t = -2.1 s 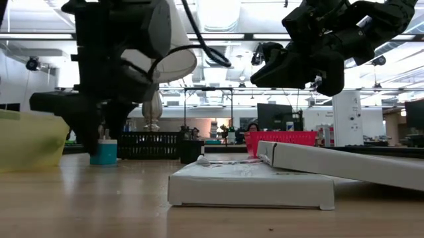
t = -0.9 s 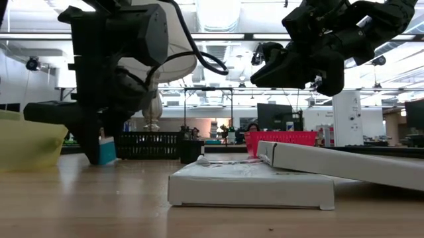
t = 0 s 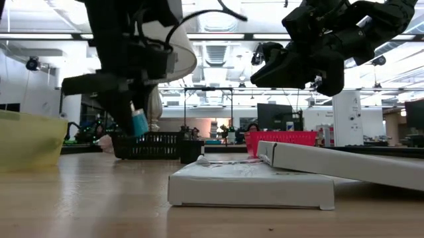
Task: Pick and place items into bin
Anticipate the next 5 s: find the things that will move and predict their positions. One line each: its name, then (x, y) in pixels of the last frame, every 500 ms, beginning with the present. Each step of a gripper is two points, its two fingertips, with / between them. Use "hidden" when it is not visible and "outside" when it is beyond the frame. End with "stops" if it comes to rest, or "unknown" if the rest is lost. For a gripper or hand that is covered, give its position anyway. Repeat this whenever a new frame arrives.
teal plug adapter: (138, 123) (154, 110) (155, 114) hidden hidden hidden hidden hidden hidden hidden hidden
robot's left gripper: (142, 126)/(133, 131) (158, 106)/(153, 114) (156, 112)/(152, 119) (152, 125)/(148, 130) (153, 125)/(149, 130) (166, 119)/(162, 126) (201, 108)/(198, 113) (216, 111)/(207, 116) (207, 136)/(195, 143) (200, 151)/(187, 161) (199, 152)/(188, 160)

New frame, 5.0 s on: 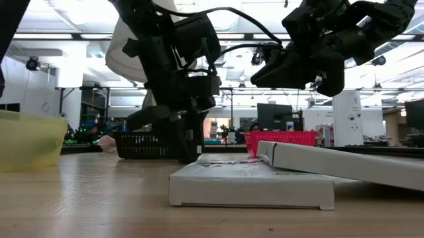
black plug adapter: (191, 151) (190, 149) (188, 127) (185, 106) hidden hidden hidden hidden hidden hidden hidden
robot's left gripper: (199, 152)/(188, 160) (197, 153)/(190, 159) (209, 133)/(202, 138) (187, 110)/(181, 115) (168, 117)/(163, 124) (168, 116)/(162, 125) (190, 85)/(186, 87) (160, 60)/(153, 55) (131, 57)/(126, 53) (122, 67)/(116, 64) (116, 81)/(109, 83)

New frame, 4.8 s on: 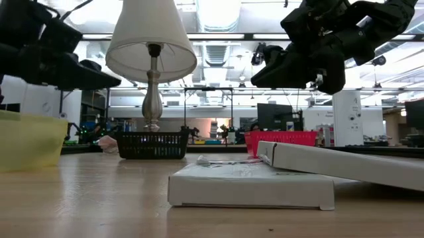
flat white box with cable picture: (346, 165) (346, 165) (346, 165) (346, 165) (346, 165) (343, 165) (345, 165) (350, 165) (358, 161) (349, 159) (306, 117)
robot's left gripper: (118, 77)/(111, 76) (112, 83)/(110, 84) (109, 61)/(109, 61) (110, 58)/(110, 58) (110, 60)/(110, 60) stops
robot's right gripper: (253, 85)/(250, 84) (253, 82)/(250, 81) (292, 86)/(276, 92) (336, 82)/(310, 103) (334, 132)/(308, 146) (342, 166)/(315, 176) (350, 175)/(319, 182) (349, 175)/(342, 176) (356, 174)/(356, 174) (330, 155)/(330, 155) (300, 107)/(300, 107)

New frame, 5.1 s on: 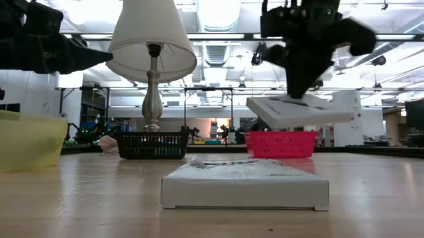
flat white box with cable picture: (299, 111) (280, 97) (280, 114) (278, 119) hidden hidden hidden hidden hidden hidden hidden
robot's right gripper: (294, 101)/(294, 101) (283, 87)/(283, 87) (283, 103)/(283, 103) (281, 107)/(281, 107) (282, 108)/(280, 105) (273, 103)/(271, 101) (260, 60)/(251, 63) (259, 70)/(242, 70) (233, 118)/(205, 113) (229, 102)/(189, 103) (214, 133)/(172, 130)

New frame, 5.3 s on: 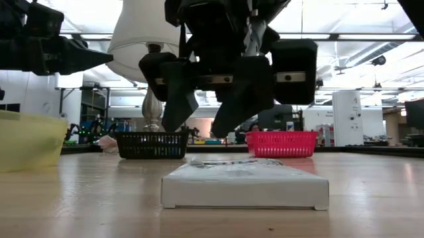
flat white box with green edge: (244, 184) (256, 182) (269, 181) (291, 179) (292, 178) (290, 153) (278, 108) (274, 100) (276, 119) (276, 134) hidden
robot's right gripper: (214, 134)/(171, 130) (210, 156)/(167, 151) (229, 177)/(188, 179) (264, 187)/(230, 193) (259, 190)/(251, 192) (281, 170)/(280, 170) (261, 102)/(261, 102) (267, 86)/(267, 86) (272, 109)/(272, 109) (273, 110)/(271, 107) (250, 69)/(248, 72)

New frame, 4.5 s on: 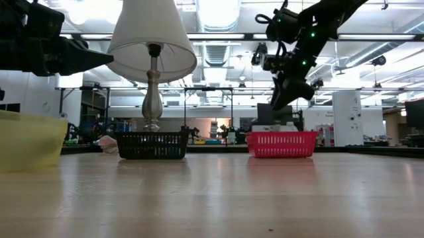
robot's right gripper: (273, 110)/(271, 107) (250, 69)/(248, 72) (285, 68)/(283, 69) (314, 65)/(314, 66) (317, 78)/(317, 78) (317, 75)/(316, 75) (324, 71)/(323, 72) (331, 52)/(329, 53) stops

